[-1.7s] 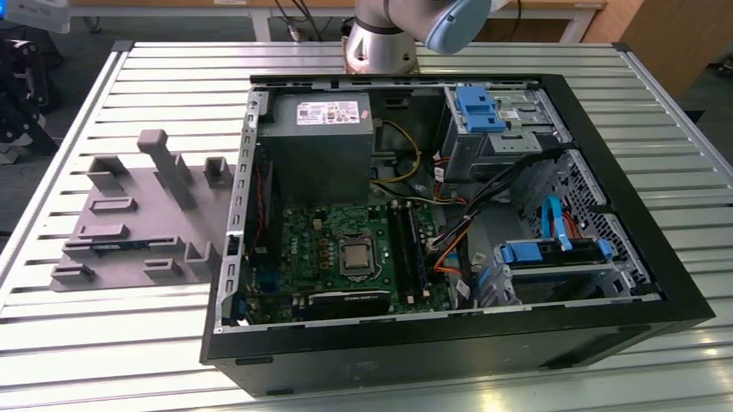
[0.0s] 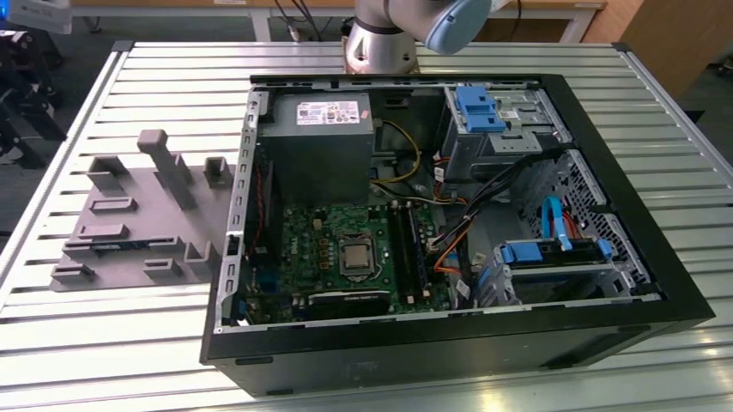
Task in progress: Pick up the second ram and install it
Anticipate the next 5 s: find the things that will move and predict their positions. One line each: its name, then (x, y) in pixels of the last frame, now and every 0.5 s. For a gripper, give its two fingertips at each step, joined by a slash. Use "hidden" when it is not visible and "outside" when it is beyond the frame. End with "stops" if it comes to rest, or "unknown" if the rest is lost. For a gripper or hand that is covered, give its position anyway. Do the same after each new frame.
gripper: (50, 156)/(34, 181) (53, 158)/(35, 186) (55, 160)/(37, 188) (57, 164)/(39, 192) (58, 166)/(40, 194) (59, 169)/(42, 197) (61, 172)/(44, 199) (62, 172)/(45, 200) (62, 175)/(47, 203) (64, 182)/(49, 210) (68, 187)/(54, 215)

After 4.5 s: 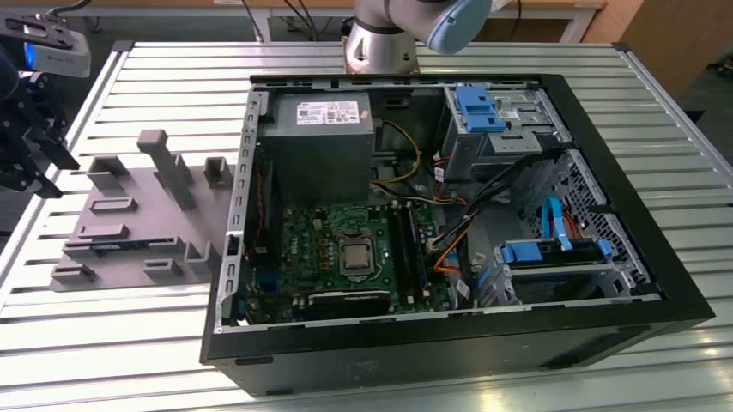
gripper: (64, 182)/(49, 210) (68, 187)/(54, 215) (69, 188)/(55, 216) (70, 191)/(56, 218) (73, 195)/(59, 223) (77, 200)/(64, 227) (79, 202)/(66, 229) (79, 202)/(66, 229) (80, 204)/(68, 232) (83, 209)/(70, 237) (84, 213)/(72, 241)

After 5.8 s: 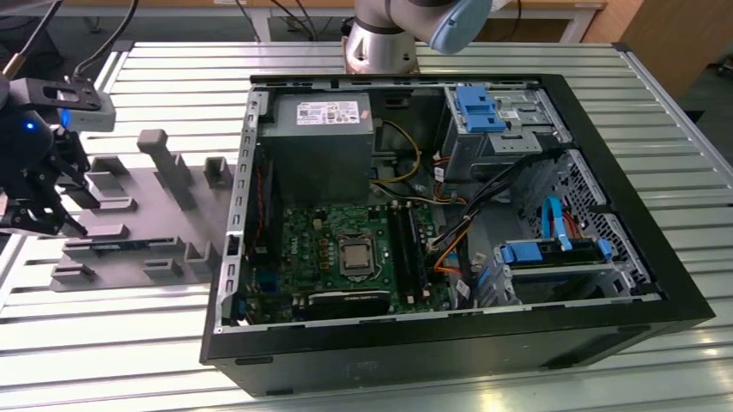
gripper: (88, 220)/(76, 247) (89, 222)/(78, 250) (90, 223)/(79, 250) (92, 226)/(82, 253) (95, 228)/(84, 255) (96, 230)/(86, 256) (98, 231)/(88, 257) (101, 233)/(91, 259) (103, 235)/(94, 261) stops

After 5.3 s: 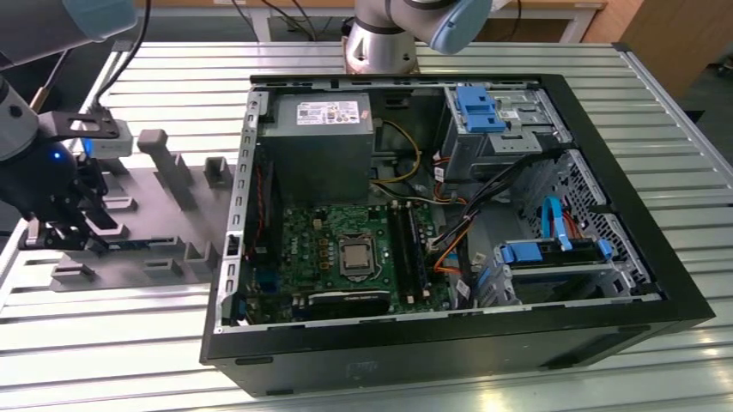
gripper: (107, 241)/(99, 261) (109, 242)/(102, 263) (110, 243)/(103, 264) (110, 244)/(102, 265) (110, 244)/(103, 265) (111, 245)/(104, 266) (115, 247)/(108, 267) (115, 250)/(110, 265) stops

